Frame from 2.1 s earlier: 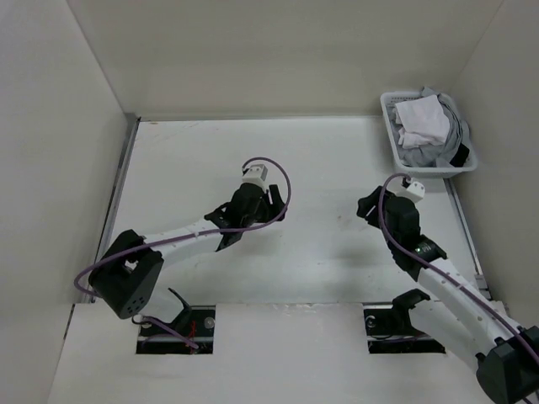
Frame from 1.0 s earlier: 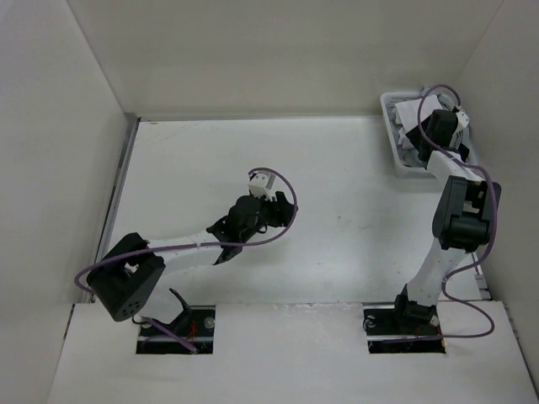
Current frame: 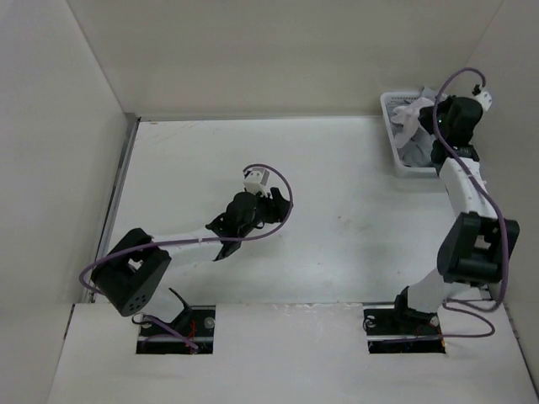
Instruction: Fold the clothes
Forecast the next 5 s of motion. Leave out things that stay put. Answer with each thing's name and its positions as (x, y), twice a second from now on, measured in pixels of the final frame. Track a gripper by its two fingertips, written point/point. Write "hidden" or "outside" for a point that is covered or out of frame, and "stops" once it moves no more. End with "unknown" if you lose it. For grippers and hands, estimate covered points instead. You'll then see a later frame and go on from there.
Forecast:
white tank top: (416, 120) (346, 162) (293, 242) (293, 242) (293, 242) (306, 214) (312, 203) (299, 225) (288, 236) (290, 231) (290, 231)
robot's left gripper: (277, 201)/(292, 203) (232, 178)/(245, 174) (242, 214)/(255, 211) (287, 212)/(302, 215) (293, 220)/(298, 221) (276, 196)/(278, 195) (237, 177)/(240, 176) (219, 185)/(226, 183) (221, 200)/(230, 196) (261, 246)/(272, 249) (273, 236)/(287, 243)
robot's right gripper: (422, 108)/(422, 108) (322, 151)/(322, 151) (317, 238)/(320, 238) (333, 242)/(342, 247) (334, 250)/(341, 253) (330, 190)/(330, 190) (317, 156)/(317, 156) (316, 149)/(316, 149) (302, 152)/(308, 154) (308, 223)/(309, 223) (320, 239)/(330, 243)

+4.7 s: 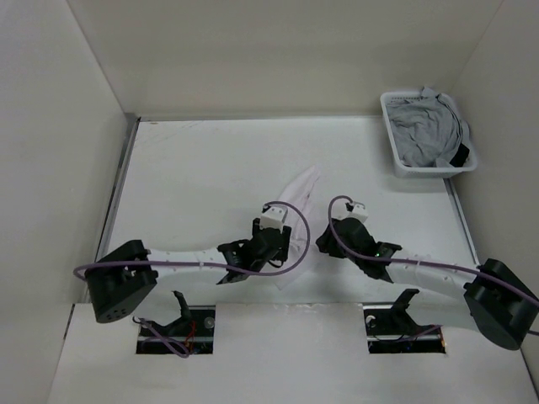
white tank top: (290, 231) (290, 231) (281, 215) (282, 210) (286, 207) (286, 206) (269, 221) (264, 226) stops
robot's left gripper: (271, 237)/(287, 242) (278, 234)/(283, 236) (229, 200)/(235, 198) (234, 220)/(243, 218) (246, 231)/(261, 233) (251, 217)/(255, 218) (239, 193)/(243, 192) (225, 222)/(236, 219) (240, 235)/(251, 233) stops
robot's right gripper: (317, 240)/(326, 242) (320, 242)/(327, 245) (327, 217)/(327, 217) (326, 188)/(332, 191) (327, 220)/(334, 223) (323, 239)/(326, 240) (272, 272)/(276, 272) (285, 230)/(287, 230) (278, 234)/(285, 233) (275, 238)/(280, 237) (274, 237)/(275, 236)

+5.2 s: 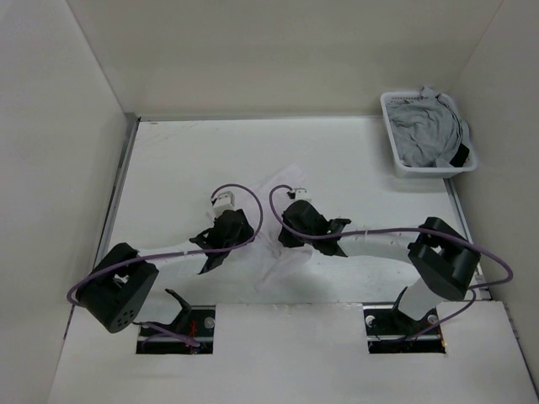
white tank top: (266, 226) (272, 218) (279, 210) (279, 210) (278, 207) (277, 204) (279, 194) (281, 181) (282, 162) (282, 135) (276, 176)
robot's left gripper: (242, 231)/(252, 229) (242, 197)/(250, 194) (220, 207)/(229, 203) (206, 249)/(215, 242) (213, 240)/(219, 235) (214, 231)/(216, 229) (176, 157)/(178, 156) (172, 125)/(175, 124) (194, 87)/(197, 85) (172, 43)/(175, 41) (195, 194)/(197, 193)
robot's right gripper: (279, 238)/(279, 238) (314, 233)/(314, 233) (327, 246)/(327, 246) (328, 246)/(328, 246) (328, 245)/(328, 245) (327, 241)/(327, 241) (375, 173)/(375, 173) (389, 127)/(389, 127) (363, 63)/(363, 63) (389, 44)/(389, 44) (340, 212)/(340, 212)

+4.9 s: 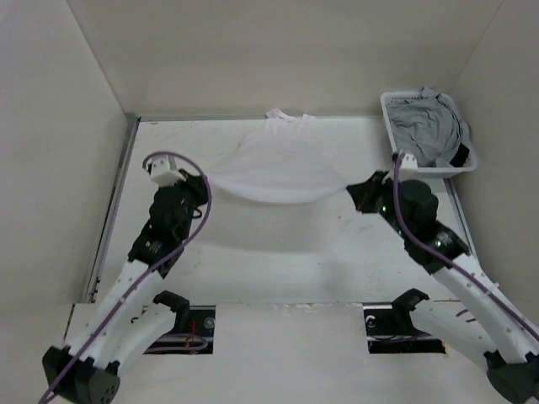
white tank top: (278, 166) (269, 199) (267, 187) (269, 180) (271, 178) (271, 178) (271, 178) (269, 187) (265, 249) (275, 236) (273, 213)
robot's left gripper: (201, 175)/(203, 174) (189, 226)/(191, 224) (199, 166)/(201, 164) (208, 137)/(213, 132) (205, 196)/(214, 188) (209, 209)/(216, 202) (213, 203)/(215, 200) (209, 189)/(210, 187) (177, 194)/(179, 192) (206, 200)/(209, 198) (212, 173)/(214, 171)
robot's right gripper: (348, 185)/(348, 185) (322, 279)/(322, 279) (333, 178)/(333, 178) (324, 141)/(327, 142) (318, 186)/(318, 186) (319, 218)/(328, 221) (315, 212)/(317, 213) (320, 208)/(320, 208) (357, 222)/(357, 222) (338, 195)/(338, 195) (328, 173)/(328, 173)

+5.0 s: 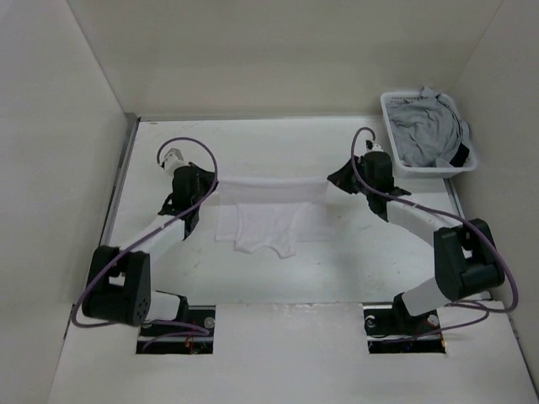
white tank top: (273, 212) (270, 228) (275, 231) (275, 231) (280, 231) (286, 231) (282, 234) (279, 235) stops
robot's left gripper: (212, 175)/(214, 173) (207, 215)/(209, 213) (202, 242)/(208, 236) (243, 236)/(251, 233) (229, 228)/(237, 223) (236, 223)/(243, 219) (225, 217)/(233, 212) (232, 215)/(240, 212) (258, 229)/(267, 227) (257, 246)/(265, 245) (257, 230)/(260, 230)
robot's right gripper: (328, 177)/(328, 177) (327, 227)/(327, 227) (329, 240)/(338, 244) (325, 228)/(330, 231) (333, 224)/(333, 224) (321, 206)/(321, 206) (264, 212)/(264, 212) (271, 219)/(273, 219) (294, 214)/(294, 214) (292, 211)/(292, 211) (292, 209)/(295, 210)

